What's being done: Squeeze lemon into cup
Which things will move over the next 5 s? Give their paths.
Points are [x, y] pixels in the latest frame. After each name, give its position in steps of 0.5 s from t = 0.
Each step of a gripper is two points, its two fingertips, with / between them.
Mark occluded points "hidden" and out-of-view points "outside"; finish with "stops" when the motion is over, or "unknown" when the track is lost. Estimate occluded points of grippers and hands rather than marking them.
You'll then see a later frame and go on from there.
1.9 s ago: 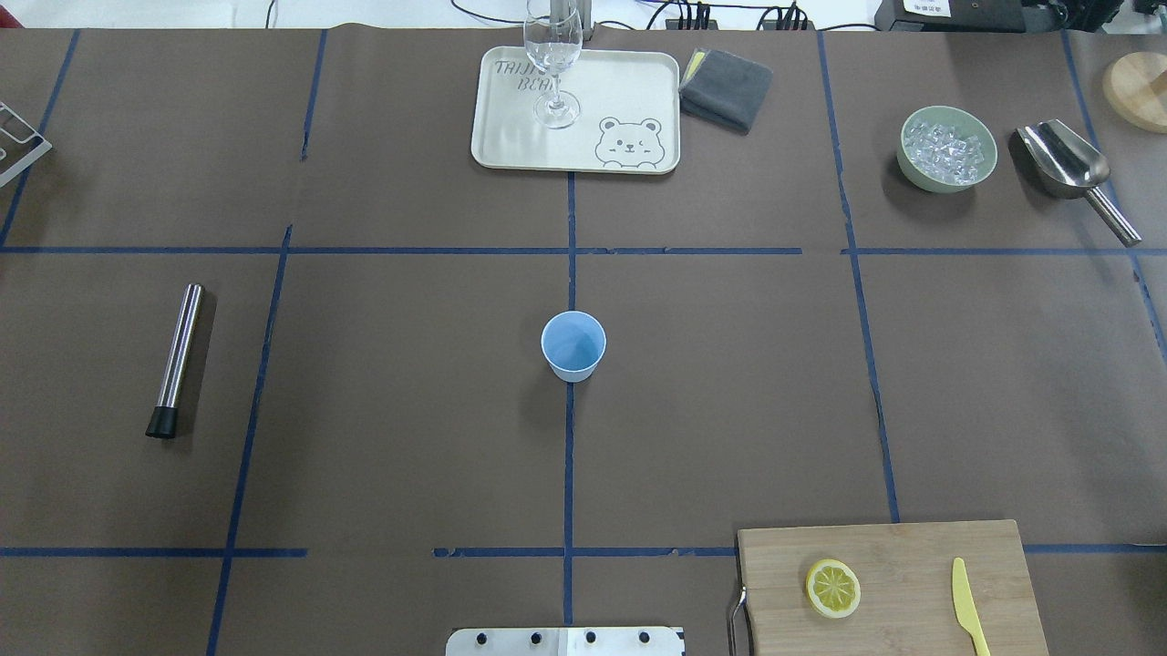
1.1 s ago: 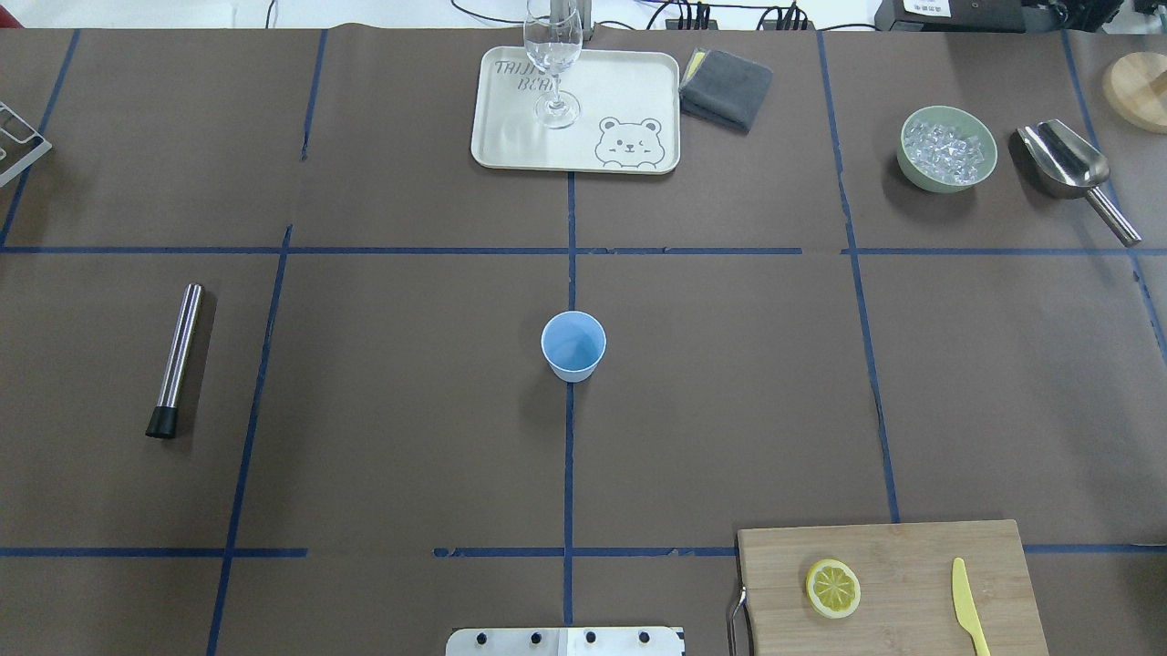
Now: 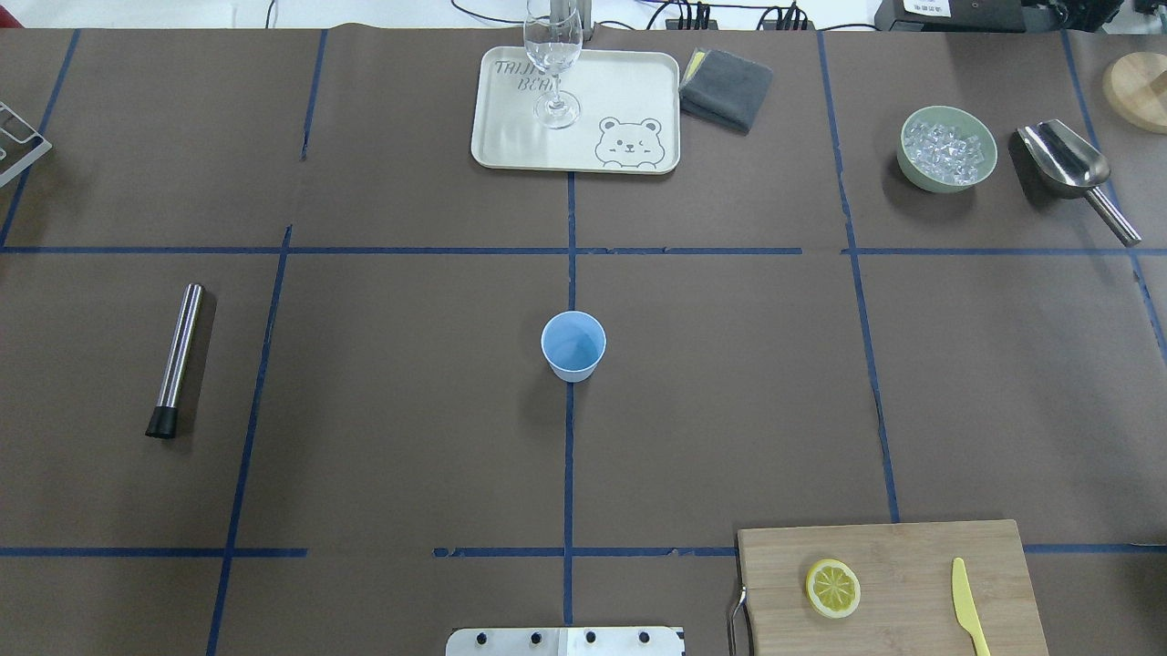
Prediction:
robot's right gripper: outside outside [1019, 380]/[1093, 359] [908, 470]/[988, 456] [843, 538]/[921, 525] [810, 565]/[886, 556] [802, 581]/[878, 572] [799, 582]/[873, 574] [794, 587]/[867, 578] [794, 593]/[861, 584] [800, 593]/[852, 586]

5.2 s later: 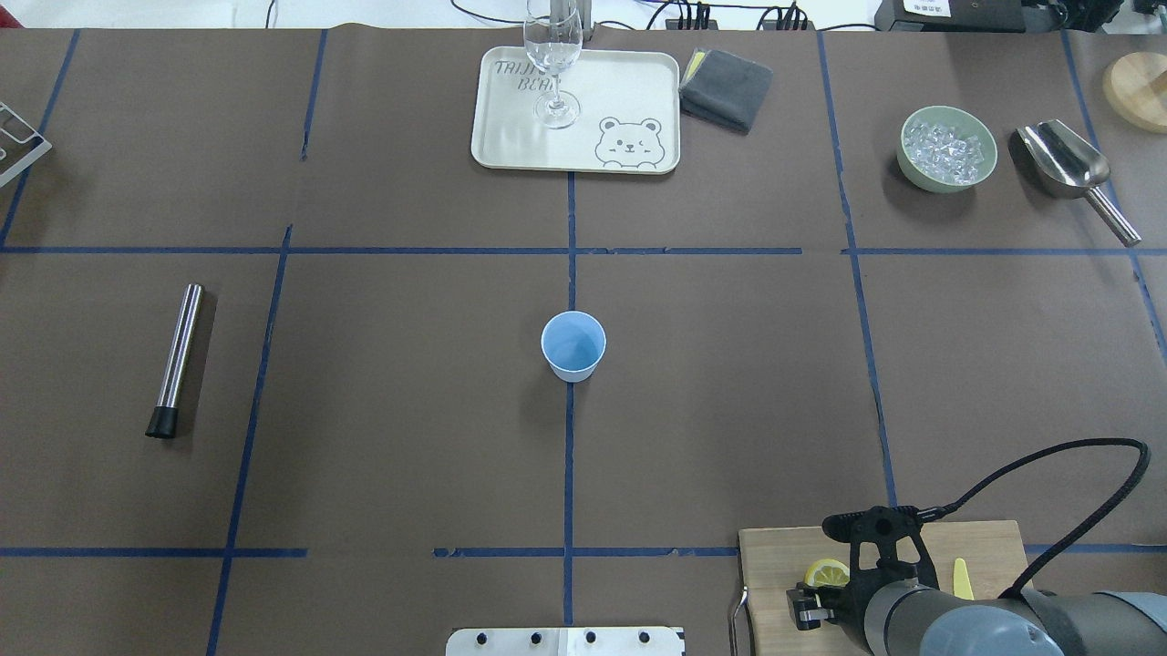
lemon slice: [830, 585] [830, 583] [826, 576] [824, 559] [819, 538] [785, 520] [719, 475] [620, 385] [588, 349] [579, 339] [575, 337]
robot's right gripper: [801, 593]/[852, 586] [801, 591]/[851, 584] [799, 590]/[843, 584] [801, 574]/[835, 570] [802, 551]/[831, 549] [759, 536]/[789, 534] [688, 468]/[719, 469] [606, 374]/[634, 377] [571, 329]/[597, 331] [568, 327]/[594, 329] [560, 325]/[586, 327]

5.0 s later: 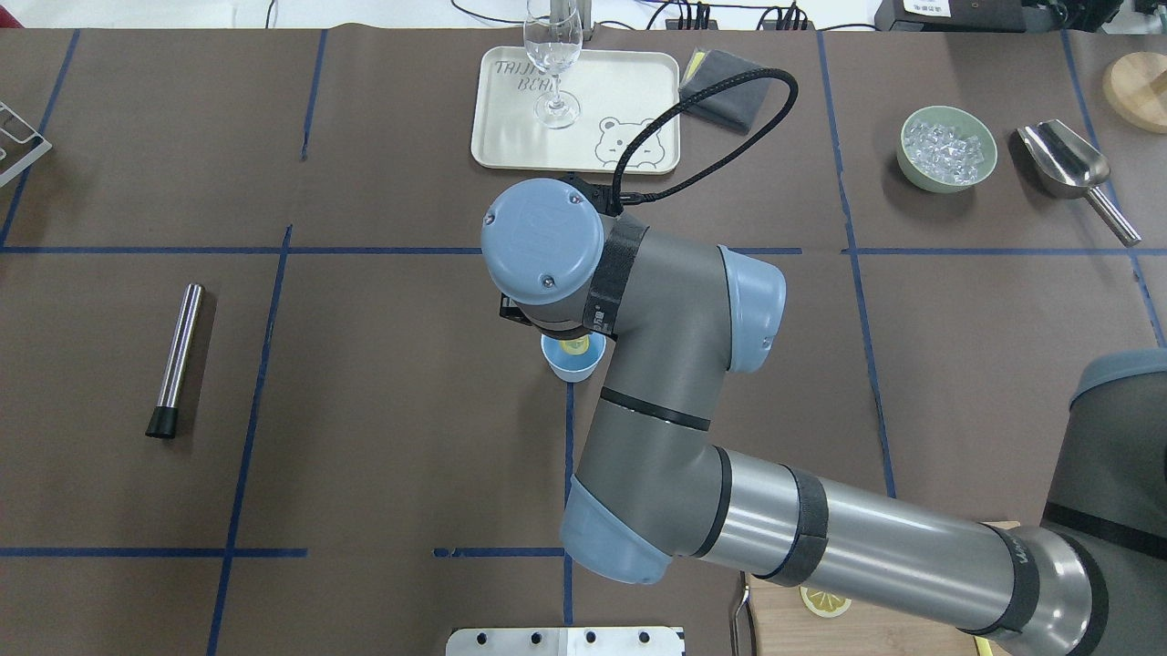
robot's left gripper: outside outside outside outside outside outside outside outside/[28, 192] [53, 231]/[117, 243] [111, 282]/[164, 291] [150, 289]/[197, 299]
robot's right gripper: [560, 325]/[586, 327] [552, 329]/[593, 332] [533, 329]/[608, 333] [566, 297]/[642, 296] [710, 207]/[786, 194] [942, 154]/[1013, 130] outside outside stops

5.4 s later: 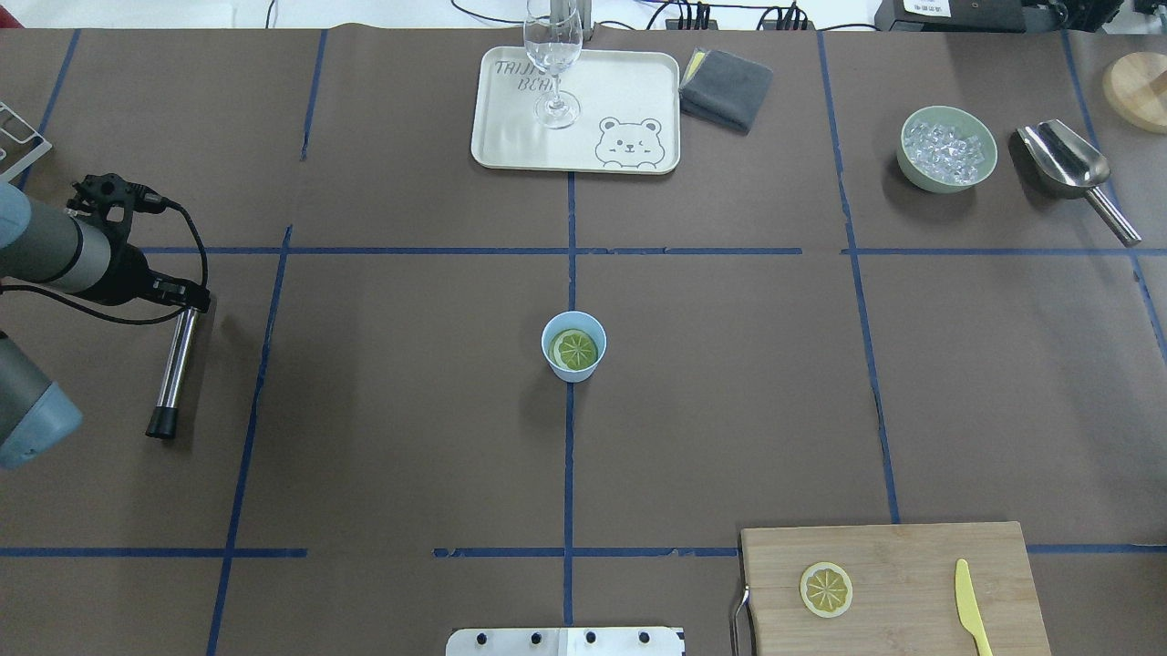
steel muddler with black tip: [177, 361] [177, 361] [178, 358] [185, 334] [225, 283] [300, 203] [397, 170] [501, 203] [571, 246] [576, 275] [574, 292]
robot's left gripper: [162, 296]/[206, 306] [167, 302]/[209, 312] [186, 308]/[209, 314] [202, 298]/[219, 304] [255, 204]/[273, 214] [321, 120]/[339, 132] [414, 109]/[429, 126] [523, 133]/[536, 153] [578, 195]/[592, 217] [582, 229]/[596, 251] [581, 244]/[594, 264]

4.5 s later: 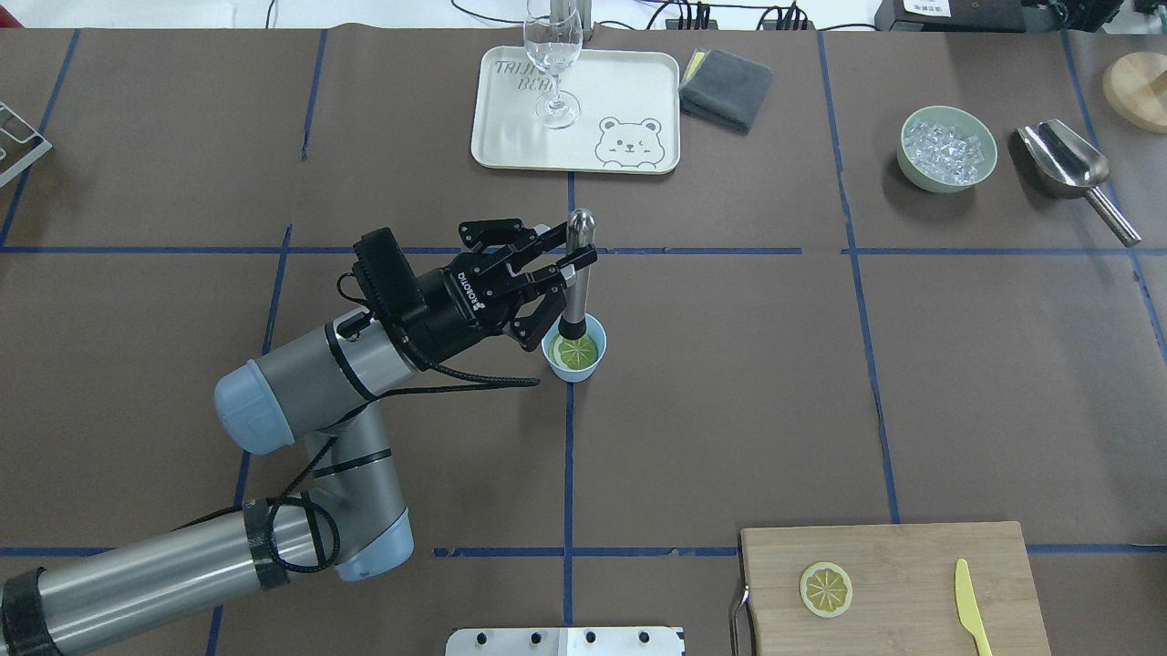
steel muddler with black tip: [576, 275] [574, 291] [573, 315] [580, 291] [549, 272] [504, 255] [460, 238] [325, 268] [227, 315] [186, 341] [181, 341]
robot's left gripper: [583, 229]/[596, 250] [581, 244]/[594, 264] [577, 278]/[591, 297] [586, 263]/[600, 283] [569, 194]/[584, 215] [569, 184]/[586, 201] [474, 172]/[493, 186] [323, 201]/[344, 209] [238, 259]/[260, 261] [198, 287]/[219, 289] [185, 291]/[206, 292]

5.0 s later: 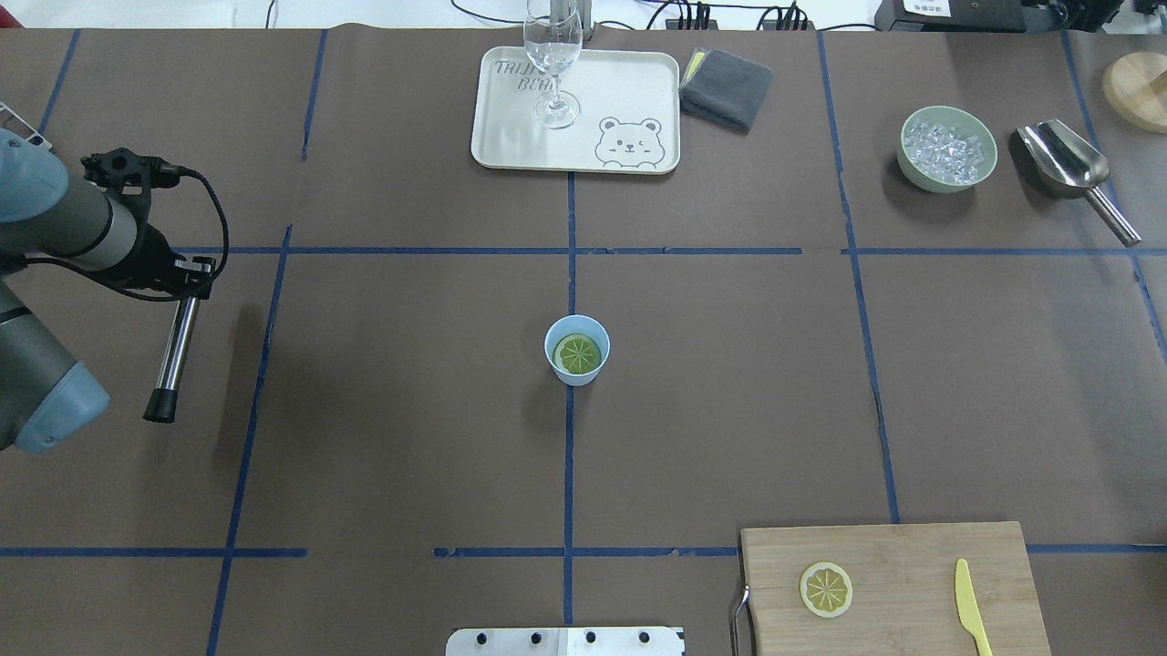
steel muddler with black tip: [181, 341] [180, 340] [188, 350] [199, 364] stops
robot's left gripper: [185, 291]/[206, 292] [181, 290]/[202, 291] [191, 300]/[212, 302] [204, 315]/[226, 317] [186, 306]/[246, 315] [125, 240]/[193, 255] outside outside outside outside outside

